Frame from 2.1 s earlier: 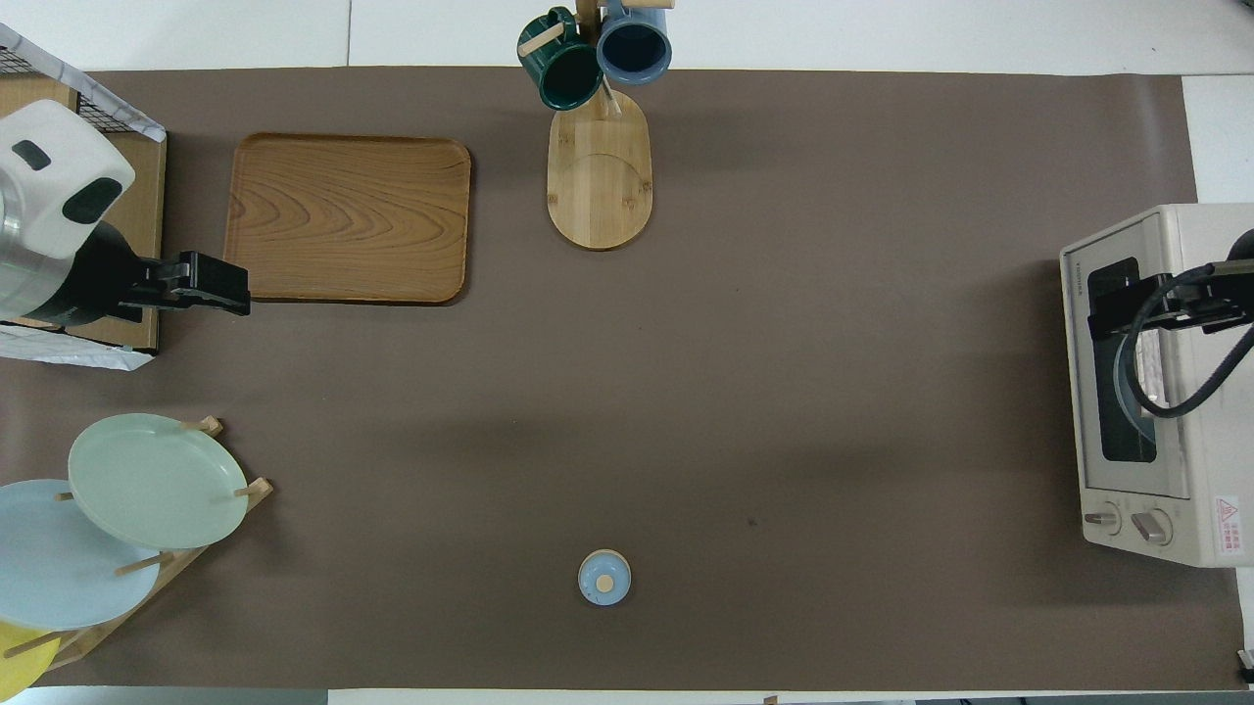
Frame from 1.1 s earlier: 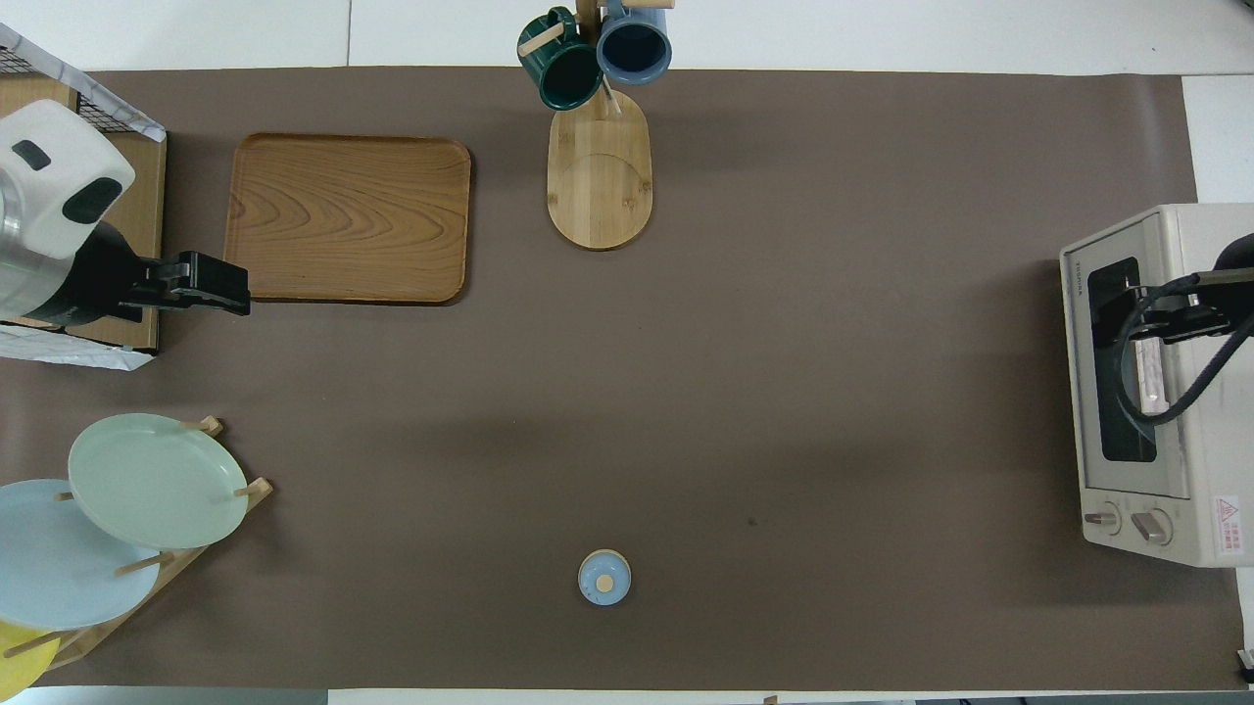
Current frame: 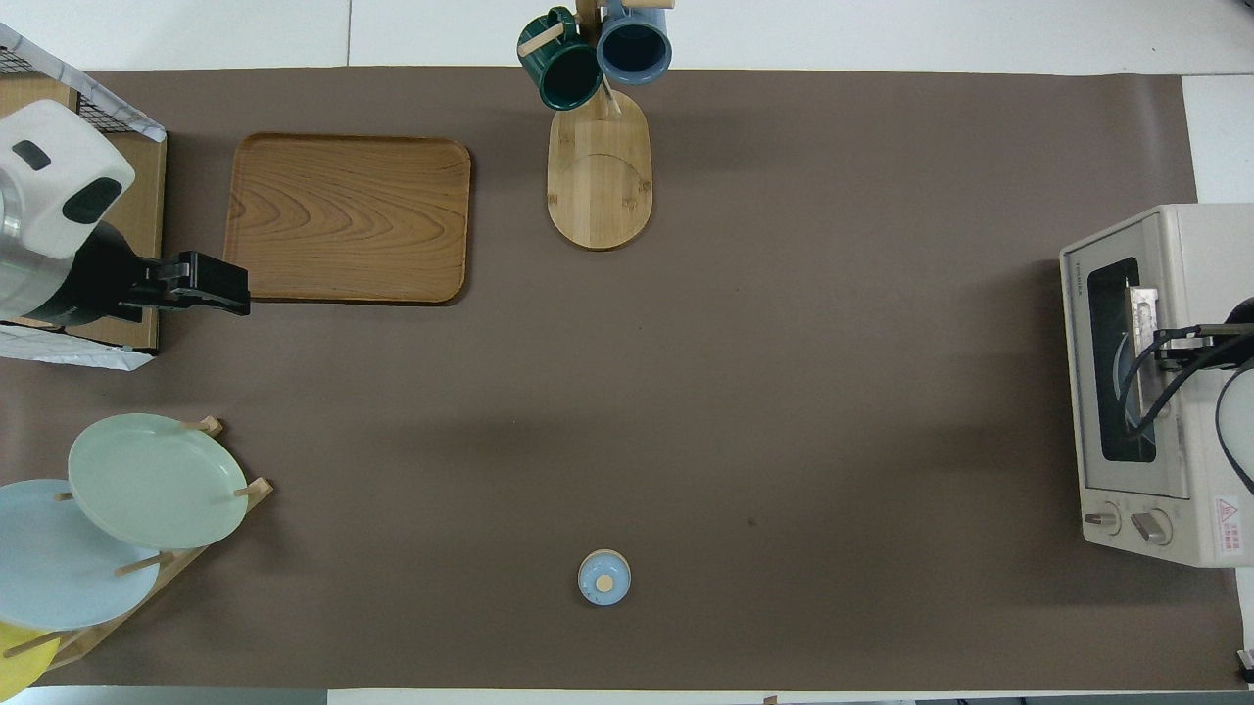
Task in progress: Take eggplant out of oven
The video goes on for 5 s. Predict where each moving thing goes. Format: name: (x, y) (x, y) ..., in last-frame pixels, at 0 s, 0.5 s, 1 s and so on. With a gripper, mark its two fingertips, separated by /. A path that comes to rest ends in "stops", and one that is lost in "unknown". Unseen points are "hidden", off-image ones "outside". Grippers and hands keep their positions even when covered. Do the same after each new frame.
toaster oven door: (1129, 356) (1129, 356) (1125, 356) (1107, 357) (1086, 359) (1072, 360) (1040, 363) (1023, 367) stops
robot's right gripper: (1167, 361)/(1166, 361) (1166, 361)/(1165, 361) (1159, 360)/(1158, 360) (1121, 360)/(1120, 361) (1080, 361)/(1080, 361) (1030, 362)/(1029, 362) (970, 365)/(970, 365) (943, 369)/(942, 369) stops

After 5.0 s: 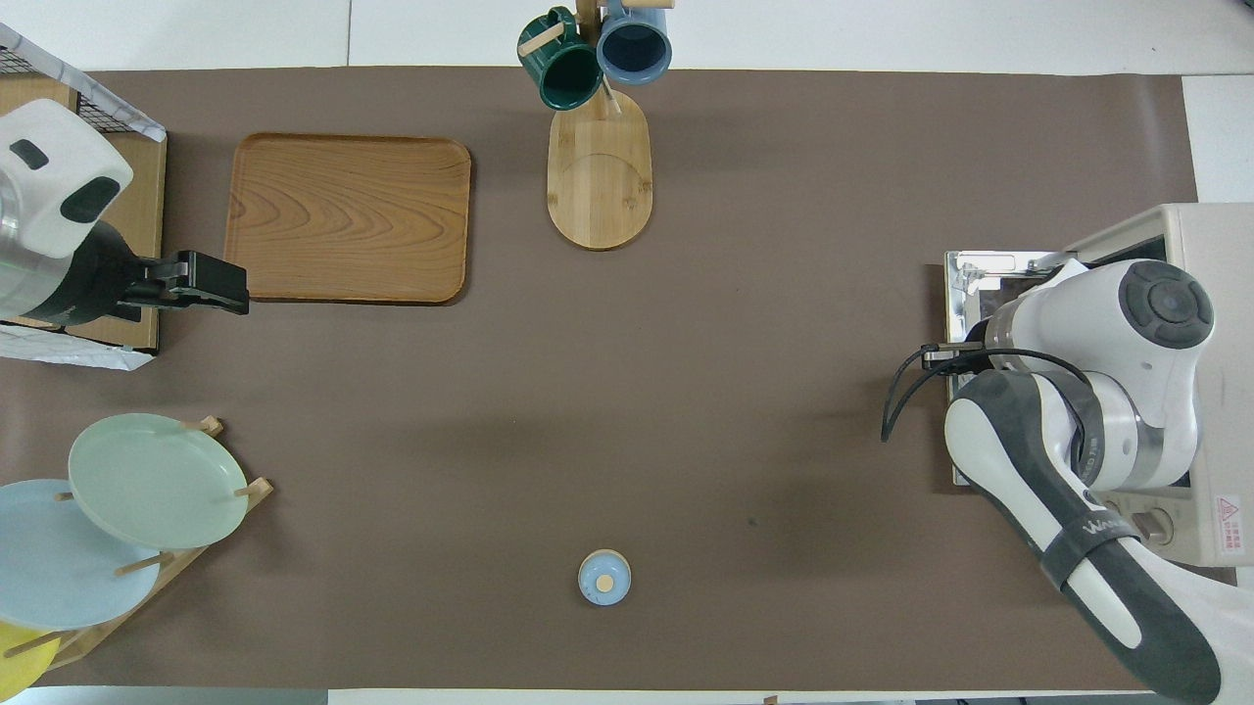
light blue plate: hidden hidden hidden hidden hidden hidden hidden hidden hidden (699, 411) (652, 420)
purple eggplant: hidden hidden hidden hidden hidden hidden hidden hidden hidden (714, 410) (657, 418)
robot's right gripper: (944, 363)/(943, 363) (956, 353)/(955, 353) (1024, 348)/(980, 353) (1029, 364)/(983, 368) (1047, 374)/(1000, 380) (1054, 386)/(1011, 390) (1043, 394)/(1041, 395) (968, 385)/(966, 385) (776, 396)/(774, 396) (622, 417)/(620, 417) (574, 428)/(572, 428)

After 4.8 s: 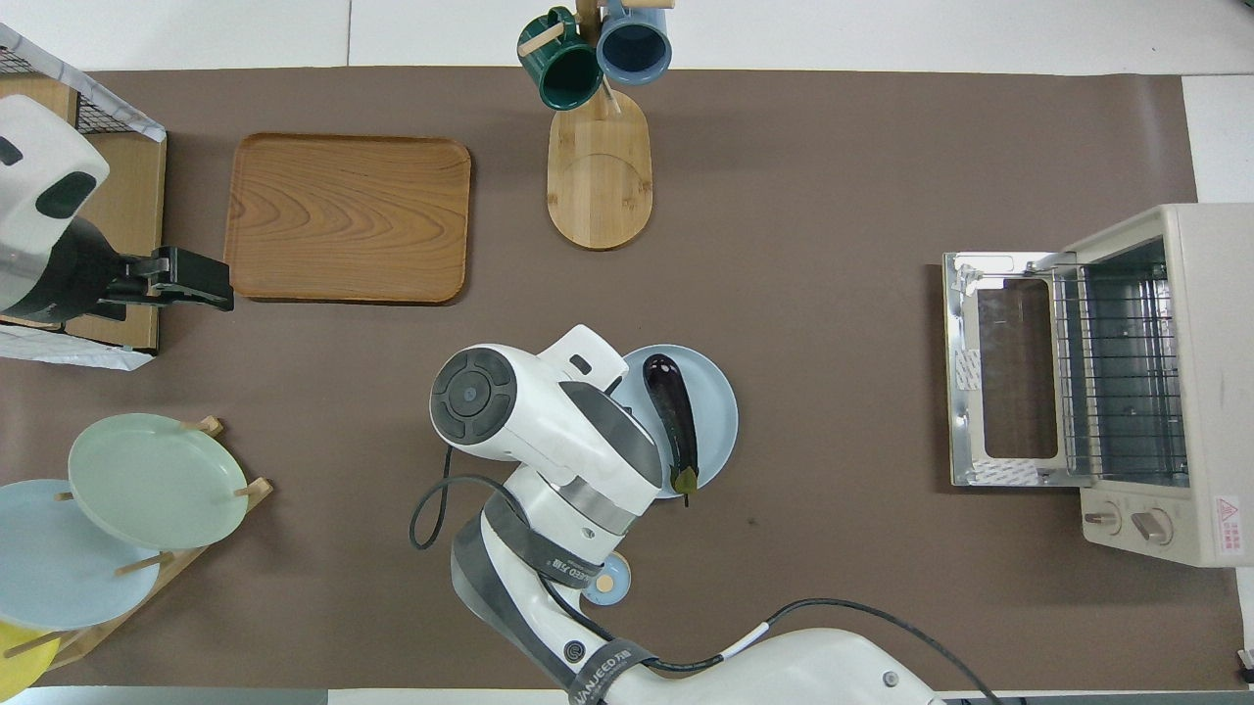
toaster oven door: (1017, 368) (1017, 368) (1017, 368) (1017, 368) (1017, 368) (1017, 368) (1023, 367) (1072, 362) (1129, 356) stops
light blue plate: (662, 421) (640, 418) stops
purple eggplant: (672, 421) (640, 415) hidden (623, 415) (631, 415) (628, 415) (633, 415) (635, 414) (633, 411) (603, 380) (464, 281)
robot's left gripper: (213, 292)/(109, 302) (213, 292)/(109, 302) (213, 292)/(109, 302) (252, 299)/(150, 306) (495, 374)/(405, 381) (648, 434)/(571, 436) (664, 412)/(594, 413) (661, 407)/(596, 406) (647, 402)/(618, 402) (632, 380)/(603, 381) (496, 271)/(466, 275)
robot's right gripper: (593, 428)/(591, 428) (566, 417)/(551, 417) (616, 381)/(562, 384) (780, 353)/(778, 353) (892, 362)/(892, 362) (932, 369)/(931, 369) (941, 371)/(941, 371) (1072, 358)/(1071, 358) (1146, 367)/(1143, 368) (1177, 362)/(1136, 368) (1213, 327)/(1111, 342)

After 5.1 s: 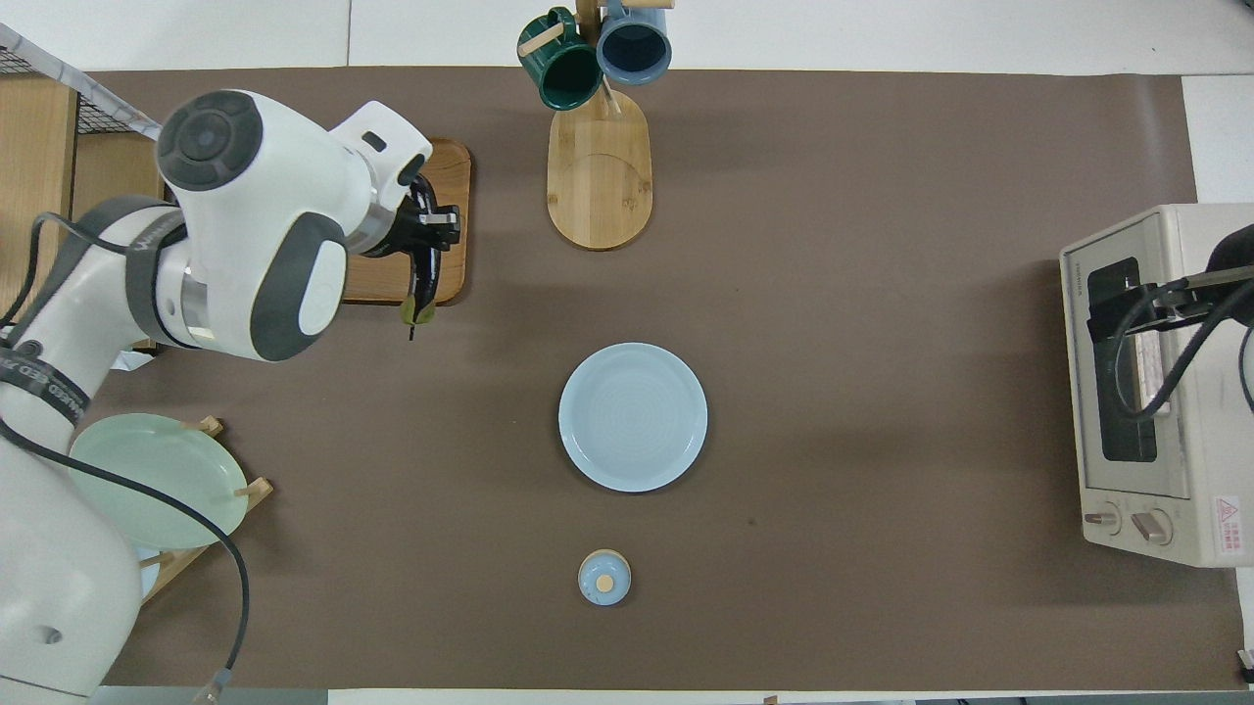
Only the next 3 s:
purple eggplant: (421, 251) (359, 196) (353, 200) (358, 211) stops
robot's left gripper: (447, 241)/(416, 245) (374, 182)/(346, 186) (365, 187)/(338, 191) (374, 192)/(330, 196) (325, 158)/(252, 167) (204, 195)/(106, 211) (192, 312)/(86, 326)

